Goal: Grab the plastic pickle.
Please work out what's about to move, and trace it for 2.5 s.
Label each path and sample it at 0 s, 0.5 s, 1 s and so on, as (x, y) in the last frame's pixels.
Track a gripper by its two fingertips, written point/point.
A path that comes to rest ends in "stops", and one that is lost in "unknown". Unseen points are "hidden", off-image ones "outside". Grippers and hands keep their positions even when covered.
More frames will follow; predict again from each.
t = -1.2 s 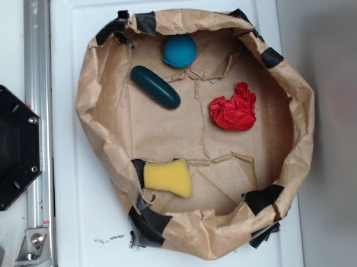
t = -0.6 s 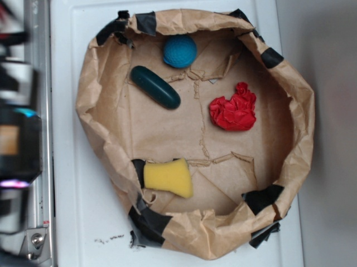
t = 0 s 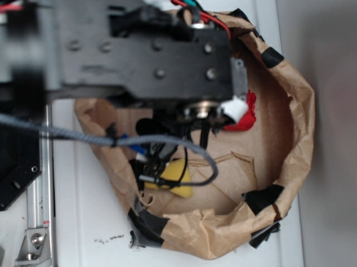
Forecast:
dark green plastic pickle: hidden (156, 87) hidden hidden (146, 92) (164, 100)
black robot gripper: (150, 118)/(171, 71) (148, 104)/(168, 66) (150, 99)/(164, 74) (148, 99)/(160, 78) (148, 107)/(160, 83) (166, 114)/(169, 87)

